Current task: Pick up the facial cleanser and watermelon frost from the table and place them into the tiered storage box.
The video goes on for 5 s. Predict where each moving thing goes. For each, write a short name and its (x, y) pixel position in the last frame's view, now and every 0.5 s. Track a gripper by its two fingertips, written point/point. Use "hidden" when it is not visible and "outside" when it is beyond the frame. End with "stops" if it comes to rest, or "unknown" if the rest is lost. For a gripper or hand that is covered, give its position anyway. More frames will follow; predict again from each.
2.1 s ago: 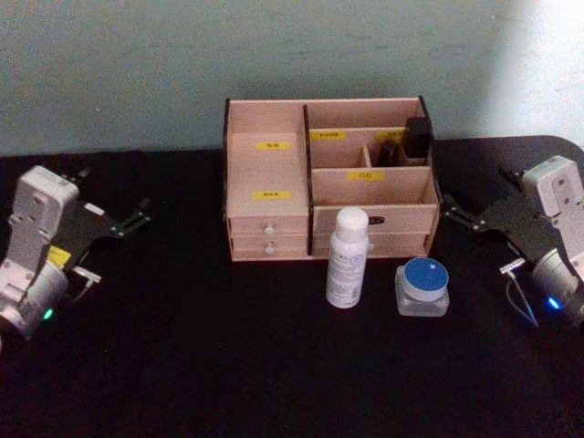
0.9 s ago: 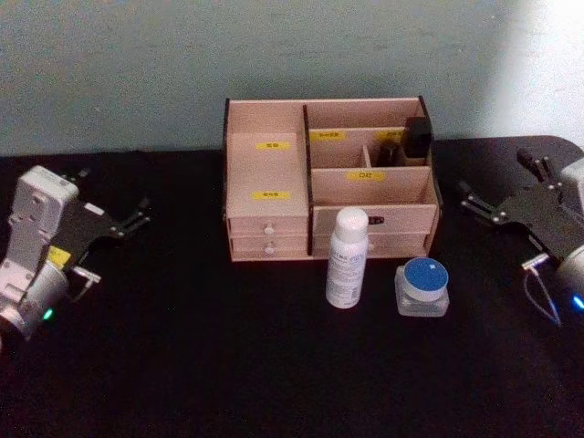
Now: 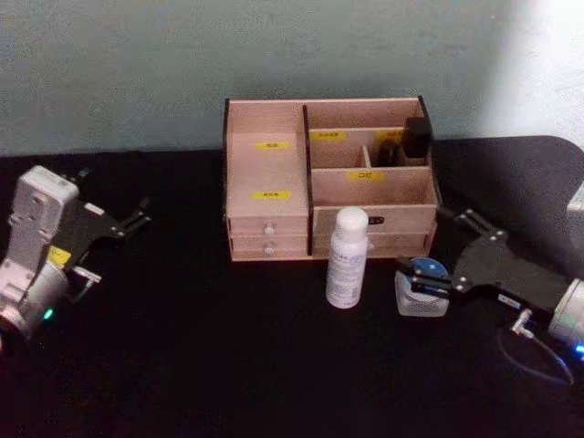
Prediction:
white spray bottle: (348, 258) (348, 258) (348, 258) (348, 258) (348, 258) (348, 258) (348, 258) (347, 259) (351, 214) (358, 146) (358, 111)
robot's right gripper: (403, 257)/(442, 211) (370, 278)/(403, 233) (351, 278)/(382, 236) (339, 271)/(370, 231) (330, 266)/(361, 227) (330, 266)/(361, 226) (336, 257)/(355, 233) (336, 256)/(354, 233) (337, 235)/(354, 211) (347, 138)/(371, 118) (345, 105)/(371, 88)

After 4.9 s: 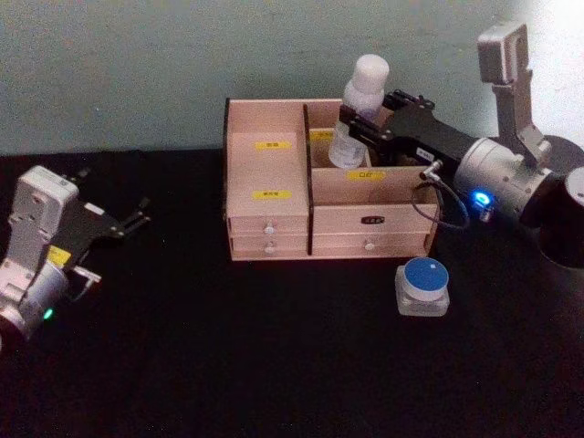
white spray bottle: (359, 112) (354, 108) (348, 121) (346, 133) (345, 138) stops
robot's right gripper: (346, 109)/(371, 92) (342, 103)/(366, 88) (335, 115)/(359, 100) (333, 128)/(357, 114) (333, 129)/(357, 115) (327, 134)/(365, 111) (339, 111)/(381, 86) (380, 123)/(425, 96) (414, 210)/(457, 180) (420, 259)/(462, 228) (416, 282)/(455, 250)

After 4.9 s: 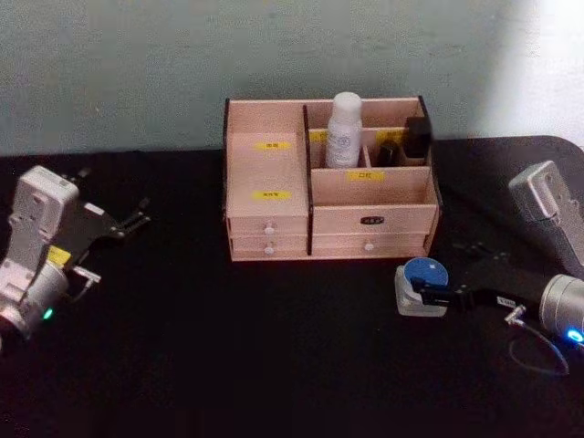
clear jar with blue lid: (422, 287) (422, 287) (422, 287) (422, 287) (421, 287) (421, 287) (399, 278) (348, 235) (322, 211) (296, 186) (275, 165)
robot's right gripper: (418, 278)/(457, 245) (413, 289)/(451, 256) (409, 294)/(446, 262) (409, 295)/(445, 261) (412, 289)/(441, 264) (413, 289)/(440, 265) (397, 284)/(421, 258) (344, 240)/(367, 212) (303, 199)/(327, 171) (277, 176)/(302, 150) (267, 166)/(291, 142)

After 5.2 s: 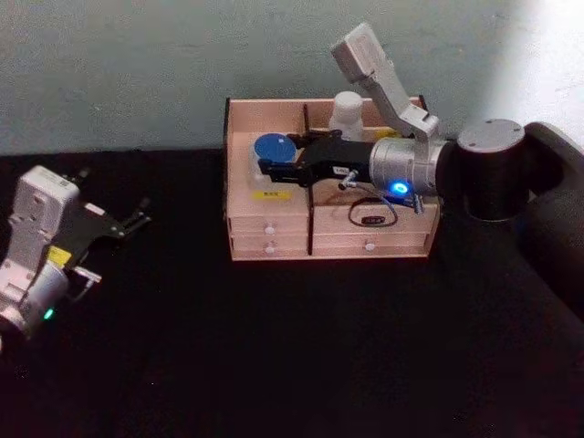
robot's right gripper: (264, 162)/(289, 139) (262, 160)/(287, 139) (262, 160)/(287, 138) (261, 162)/(289, 137) (258, 165)/(293, 134) (269, 132)/(307, 98) (350, 82)/(402, 52) (463, 89)/(523, 71) (503, 144)/(564, 133) (495, 181)/(553, 171) (494, 182)/(551, 172)

